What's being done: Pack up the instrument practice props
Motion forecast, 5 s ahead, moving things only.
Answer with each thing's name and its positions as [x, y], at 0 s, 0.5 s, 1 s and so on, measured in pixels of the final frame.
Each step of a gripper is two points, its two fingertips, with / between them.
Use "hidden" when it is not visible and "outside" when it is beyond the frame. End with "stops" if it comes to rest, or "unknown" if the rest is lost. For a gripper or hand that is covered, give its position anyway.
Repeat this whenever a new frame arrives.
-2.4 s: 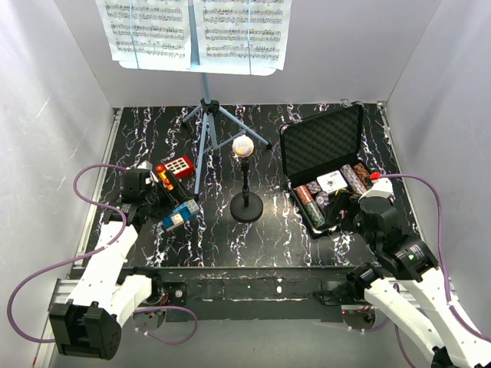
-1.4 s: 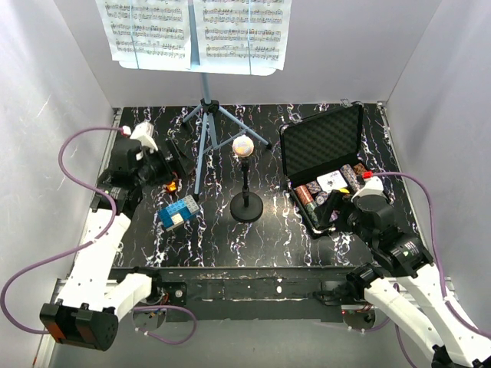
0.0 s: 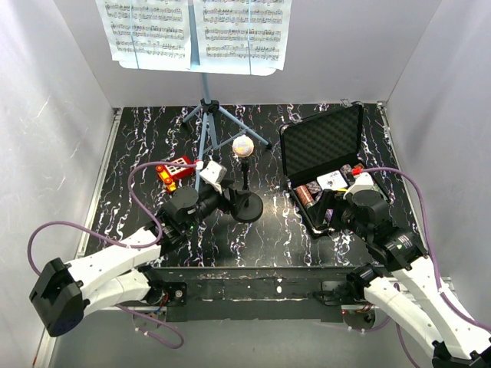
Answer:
pink microphone on black stand: [245, 180] [245, 180] [245, 180] [245, 180] [245, 180] [245, 180] [245, 180] [245, 189] [242, 204] [242, 203] [245, 197]
robot's left gripper: [234, 181]/[250, 191] [239, 176]/[253, 183] [245, 175]/[252, 179] [246, 174]/[250, 176] [241, 172]/[253, 179] [246, 175]/[253, 178] [248, 172]/[252, 174] [249, 178]/[253, 180] [247, 198]/[249, 201] [242, 196]/[245, 198] [246, 190]/[249, 191]
robot's right gripper: [309, 209]/[332, 209] [309, 209]/[332, 209] [309, 211]/[332, 211] [309, 211]/[332, 211] [309, 211]/[332, 211] [309, 211]/[332, 211] [309, 211]/[332, 211] [307, 212]/[330, 212] [295, 214]/[314, 212] [287, 219]/[302, 217] [268, 212]/[283, 210]

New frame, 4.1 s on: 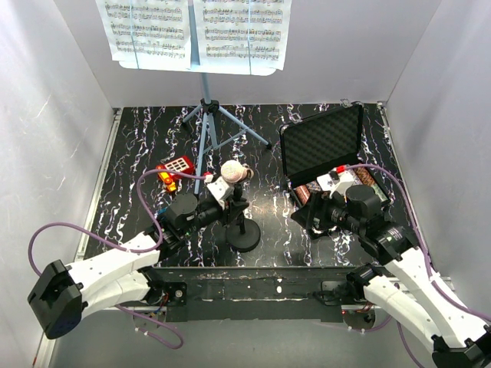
pink microphone on black stand: [240, 207] [243, 201] [246, 196] [246, 195] [246, 195] [246, 193] [249, 197] [251, 199] [251, 199] [257, 200] [258, 200]
robot's left gripper: [246, 200]/[249, 203] [240, 193]/[243, 195] [248, 188]/[251, 189] [246, 185]/[249, 186] [245, 185]/[249, 186] [247, 185]/[251, 187] [251, 192]/[255, 194] [253, 193]/[257, 194] [252, 192]/[256, 194] [253, 194]/[264, 198] [248, 195]/[264, 203]
robot's right gripper: [292, 215]/[309, 213] [284, 219]/[298, 217] [263, 207]/[276, 205] [250, 203]/[261, 201] [246, 208]/[253, 207] [246, 207]/[249, 206] [251, 211]/[253, 211] [255, 211]/[257, 211] [257, 209]/[259, 208] [263, 214]/[269, 211] [266, 221]/[283, 214]

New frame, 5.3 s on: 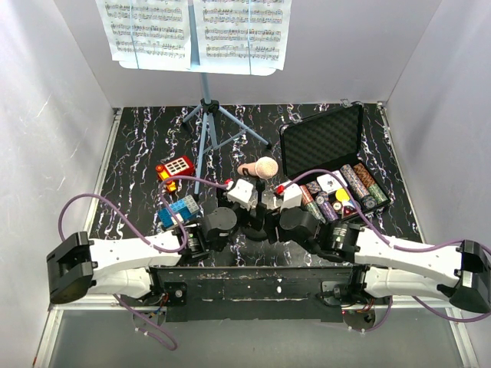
robot's left gripper: [240, 192]/[266, 205] [228, 192]/[252, 213] [232, 184]/[244, 202] [247, 196]/[248, 212] [259, 197]/[261, 212] [256, 187]/[262, 203] [260, 188]/[264, 201] [263, 186]/[268, 198] [266, 191]/[267, 195] stops
robot's right gripper: [264, 226]/[282, 218] [271, 229]/[288, 220] [280, 231]/[295, 220] [280, 232]/[295, 221] [280, 232]/[295, 221] [280, 232]/[295, 221] [279, 233]/[294, 222] [279, 233]/[294, 223] [278, 234]/[293, 223] [273, 233]/[289, 224] [275, 214]/[288, 213]

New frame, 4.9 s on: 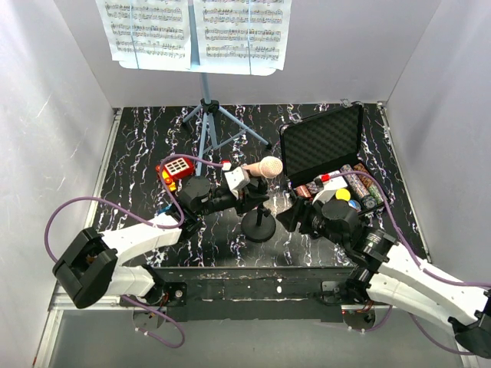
robot's right gripper: [277, 216]/[290, 214] [263, 216]/[272, 213] [265, 215]/[265, 215] [270, 211]/[270, 211] [272, 207]/[272, 207] [272, 205]/[272, 205] [279, 220]/[295, 209] [279, 219]/[295, 214] [271, 216]/[281, 219] [265, 215]/[269, 219] [265, 214]/[266, 217]

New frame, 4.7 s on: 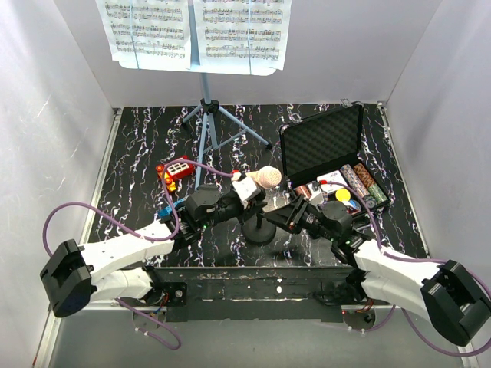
robot's right gripper: [265, 214]/[267, 217] [264, 214]/[266, 217] [263, 213]/[266, 215] [274, 207]/[274, 207] [265, 216]/[274, 218] [261, 213]/[264, 218] [260, 207]/[262, 216] [263, 209]/[264, 215] [260, 209]/[261, 213] [258, 209]/[259, 215] [258, 213]/[258, 213]

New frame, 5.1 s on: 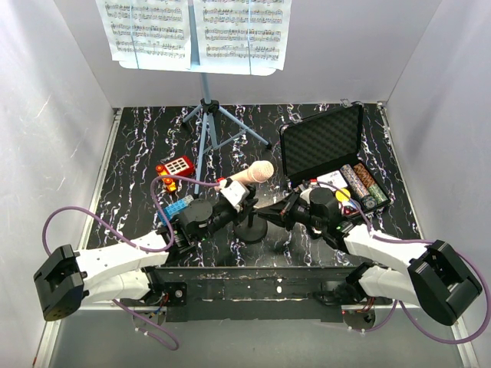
pink microphone on black stand: [249, 201] [252, 201] [254, 195] [256, 199] [258, 206] [258, 217] stops
robot's left gripper: [256, 197]/[258, 200] [255, 196]/[258, 199] [261, 192]/[264, 195] [263, 193]/[266, 196] [266, 204]/[269, 208] [265, 214]/[267, 218] [264, 214]/[266, 219] [253, 216]/[262, 234] [250, 208]/[262, 227] [255, 204]/[268, 221] [260, 200]/[271, 214]
robot's right gripper: [258, 213]/[258, 213] [263, 209]/[263, 209] [266, 201]/[266, 201] [274, 200]/[277, 198] [277, 203]/[287, 203] [266, 222]/[269, 222] [265, 224]/[266, 224] [269, 223]/[270, 223] stops

